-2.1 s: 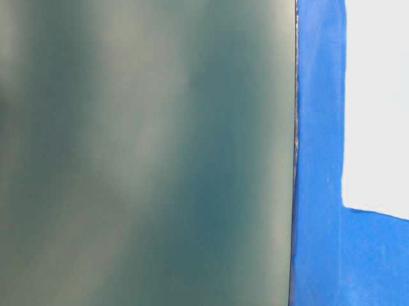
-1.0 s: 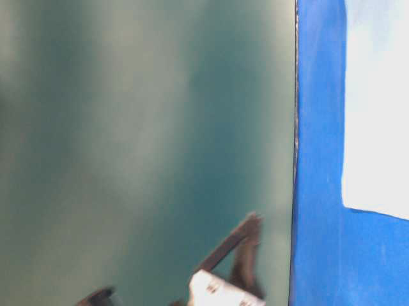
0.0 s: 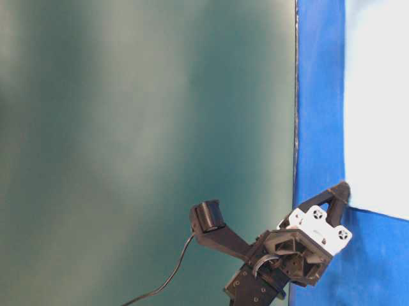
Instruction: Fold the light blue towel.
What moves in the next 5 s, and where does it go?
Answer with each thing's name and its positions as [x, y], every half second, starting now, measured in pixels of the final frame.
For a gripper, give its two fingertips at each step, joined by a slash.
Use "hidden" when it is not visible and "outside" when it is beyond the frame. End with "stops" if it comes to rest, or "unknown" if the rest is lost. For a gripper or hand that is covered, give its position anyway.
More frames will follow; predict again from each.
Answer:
light blue towel: [378, 107] [374, 108] [367, 108] [372, 105] [398, 107] [406, 121] [406, 121] [406, 118] [406, 109] [406, 101] [397, 103]
robot's left gripper: [342, 188]/[347, 185] [327, 186]/[331, 184] [310, 183]/[313, 181] [329, 189]/[334, 189] outside outside outside [345, 197]/[379, 206] [365, 189]/[399, 192] [408, 200]/outside [408, 206]/outside

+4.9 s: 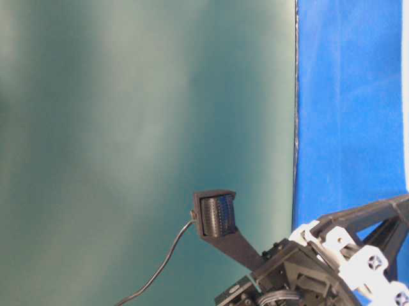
light blue towel: [406, 97] [362, 126] [330, 117] [304, 80] [297, 35] [301, 22] [281, 6] [354, 14] [367, 54] [366, 86] [367, 88]
robot's left gripper: outside [295, 191]/[300, 192] [222, 187]/[224, 188] [211, 150]/[212, 151] outside outside outside outside [382, 52]/[389, 48] [389, 63]/outside [257, 131]/[270, 129]
robot's right gripper: outside outside outside outside [198, 37]/[196, 30] [199, 51]/[197, 44] [211, 3]/outside [256, 82]/[251, 75] [279, 122]/[274, 115] [291, 134]/[273, 113] [245, 99]/[231, 85]

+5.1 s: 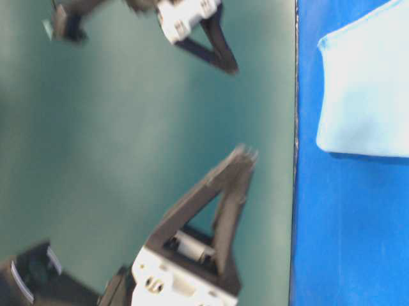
light blue towel: [367, 88] [367, 88] [367, 88] [368, 88] [368, 88] [369, 88] [365, 88] [355, 88] [357, 80] [389, 78] [391, 78]
robot's left gripper: [231, 156]/[238, 158] [200, 248]/[202, 259] [205, 228]/[209, 233] [247, 169]/[256, 152] [307, 160]/[321, 138] [321, 147]/[325, 143] [311, 142]/[314, 140] [291, 146]/[294, 144] [304, 147]/[307, 146] [381, 157]/[388, 159] outside
robot's right gripper: [229, 76]/[217, 65] outside outside [271, 35]/[257, 25] [329, 54]/[310, 42] [332, 53]/[325, 49] [322, 53]/[316, 49] [302, 50]/[296, 46] [320, 20]/[312, 20] outside outside

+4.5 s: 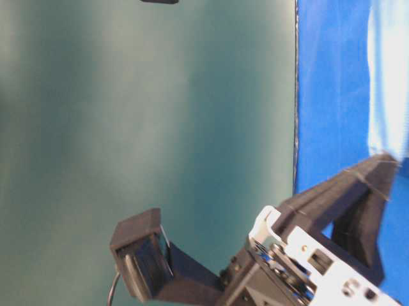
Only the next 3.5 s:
robot's left gripper: [382, 158]/[389, 159] outside [370, 158]/outside [231, 245]/[249, 280] outside outside stops

